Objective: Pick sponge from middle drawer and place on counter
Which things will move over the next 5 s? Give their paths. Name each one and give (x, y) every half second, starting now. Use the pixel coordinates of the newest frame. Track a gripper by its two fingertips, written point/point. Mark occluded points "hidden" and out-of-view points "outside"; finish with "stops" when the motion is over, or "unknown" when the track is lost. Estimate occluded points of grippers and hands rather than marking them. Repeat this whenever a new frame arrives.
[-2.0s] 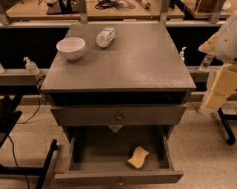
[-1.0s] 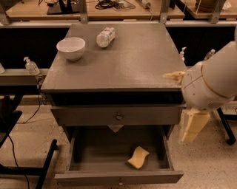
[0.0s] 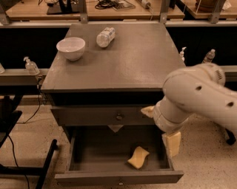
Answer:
yellow sponge: (139, 158) (139, 158) (139, 158) (139, 158) (139, 158) (139, 158) (139, 158) (139, 158) (139, 158) (137, 158) (133, 158)
robot gripper with yellow fingers: (141, 110)/(172, 156) (136, 119)/(169, 160) (133, 121)/(166, 159) (130, 126)/(163, 159) (128, 133)/(163, 161) (125, 142)/(161, 163) (122, 151)/(159, 166) (123, 156)/(159, 164) (123, 155)/(157, 162) (124, 154)/(154, 161) (126, 155)/(145, 160)

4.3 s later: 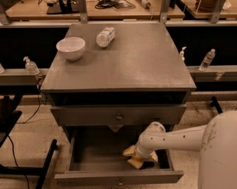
yellow sponge: (139, 158) (134, 158) (130, 158) (128, 158) (128, 158) (128, 159) (128, 159) (128, 159) (128, 159) (129, 159) (131, 159)
robot gripper with yellow fingers: (123, 154)/(157, 161) (126, 154)/(148, 160) (128, 155)/(139, 159) (129, 156)/(133, 158) (129, 156)/(133, 159) (129, 154)/(132, 157) (125, 153)/(138, 158) (118, 153)/(147, 160) (112, 157)/(147, 164) (116, 159)/(144, 164) (120, 161)/(141, 165)

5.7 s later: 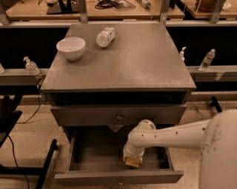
yellow sponge: (134, 157) (137, 150) (138, 144) (141, 135) (143, 121) (146, 105) (152, 82) (154, 54) (150, 27) (146, 30) (141, 42)
robot gripper with yellow fingers: (124, 160)/(141, 163) (126, 153)/(143, 157) (126, 147)/(145, 152) (129, 137)/(148, 143) (129, 124)/(151, 132) (130, 107)/(154, 117) (134, 85)/(161, 96) (136, 54)/(163, 69) (133, 24)/(159, 44) (129, 27)/(154, 47) (126, 39)/(148, 57)

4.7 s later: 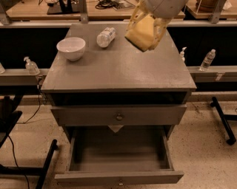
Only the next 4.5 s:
yellow sponge: (143, 32) (139, 46) (135, 57) (131, 67) (131, 68) (132, 67) (130, 65) (128, 67) (128, 71) (129, 72)
robot gripper with yellow fingers: (127, 30)/(151, 49) (125, 43)/(146, 61) (122, 53)/(139, 71) (119, 61)/(133, 79) (119, 61)/(131, 80) (120, 59)/(131, 78) (118, 57)/(129, 77) (116, 52)/(128, 78) (117, 44)/(134, 81) (124, 35)/(142, 80)

